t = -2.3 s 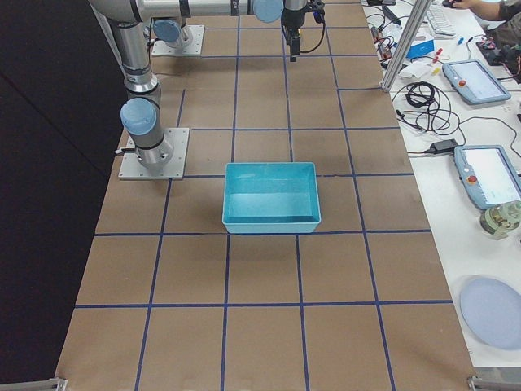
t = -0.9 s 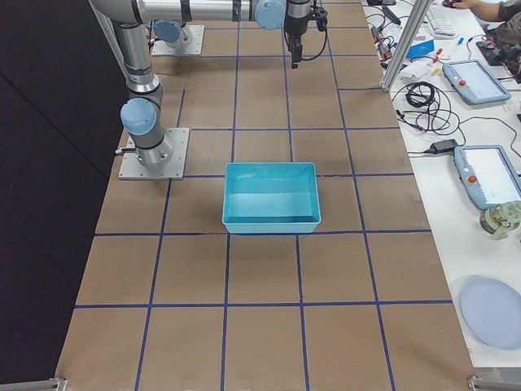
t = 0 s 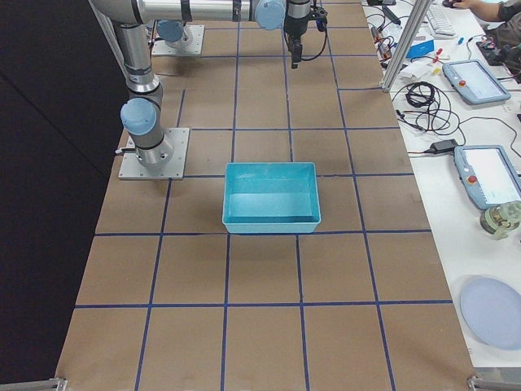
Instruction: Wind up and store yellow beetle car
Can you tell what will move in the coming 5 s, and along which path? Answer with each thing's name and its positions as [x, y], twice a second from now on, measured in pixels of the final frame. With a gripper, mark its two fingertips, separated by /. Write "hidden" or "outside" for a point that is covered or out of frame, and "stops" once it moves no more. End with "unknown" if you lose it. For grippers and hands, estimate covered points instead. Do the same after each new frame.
robot's left gripper: outside outside outside/[285, 0] [299, 18]/[283, 19] [304, 26]/[287, 26] [303, 29]/[287, 29] [302, 32]/[287, 32] [300, 33]/[291, 33] [305, 31]/[297, 31] [306, 39]/[298, 39] [305, 43]/[297, 42]
robot's right gripper: [291, 52]/[294, 68] [290, 51]/[294, 67] [286, 42]/[291, 57] [289, 48]/[294, 63] [291, 53]/[295, 69] stops

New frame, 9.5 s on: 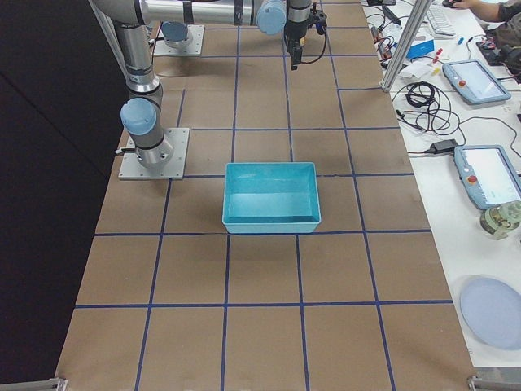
yellow beetle toy car: [299, 39] [299, 39] [299, 38] [299, 39] [299, 43] [299, 48] [299, 54] [299, 62] [299, 70] [299, 77] [299, 82]
robot's left gripper: [303, 35]/[296, 35] [303, 34]/[295, 33] [303, 33]/[295, 33] [306, 28]/[292, 28] [304, 8]/[287, 8] outside outside stops

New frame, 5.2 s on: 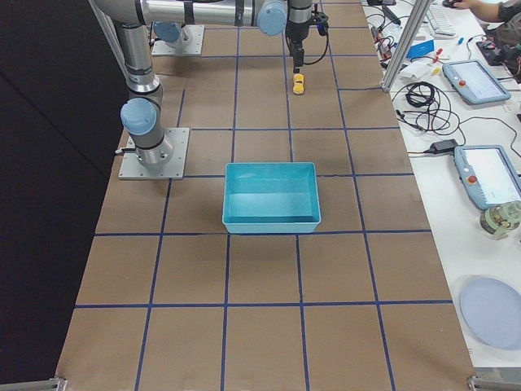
robot's right gripper: [292, 56]/[296, 72] [292, 57]/[296, 72] [292, 56]/[295, 72] [292, 53]/[296, 69] [295, 47]/[306, 60] [291, 51]/[305, 60] [284, 62]/[300, 70] [284, 68]/[301, 74] [288, 71]/[306, 74] [290, 74]/[308, 76] [290, 76]/[308, 77]

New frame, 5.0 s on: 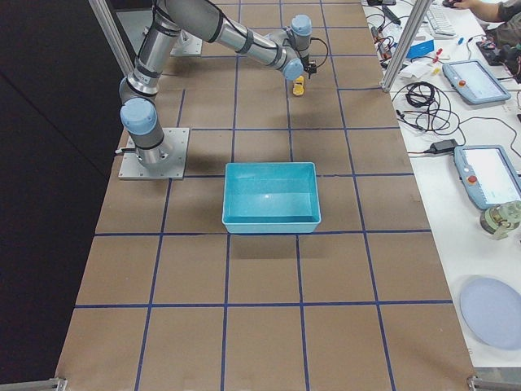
yellow beetle toy car: [299, 86] [298, 86] [297, 86] [302, 89] [307, 93] [306, 112] [302, 138] [298, 163] [281, 168] [271, 176] [266, 188]
robot's right gripper: [290, 77]/[308, 77] [288, 79]/[306, 80] [290, 81]/[302, 82] [295, 81]/[304, 82] [304, 86]/[314, 89] [307, 101]/[315, 107] [307, 137]/[314, 146] [301, 161]/[306, 171] [281, 157]/[284, 168] [270, 174]/[271, 184] [267, 182]/[267, 192]

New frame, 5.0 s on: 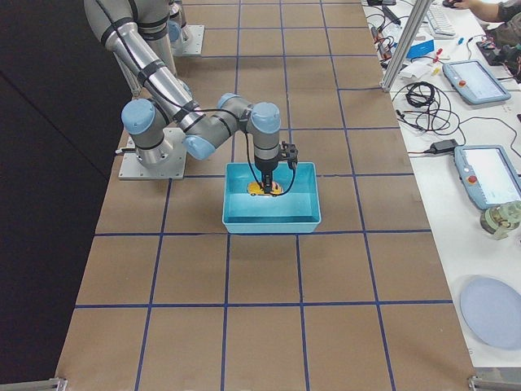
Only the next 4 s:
yellow beetle toy car: [265, 189] [263, 196] [259, 196] [255, 197] stops
robot's right gripper: [266, 183]/[267, 193] [266, 190]/[266, 200] [267, 184]/[267, 204] [277, 177]/[278, 198] [290, 151]/[291, 171] [295, 108]/[296, 126] [292, 72]/[292, 89] [286, 65]/[285, 81] [277, 63]/[276, 79]

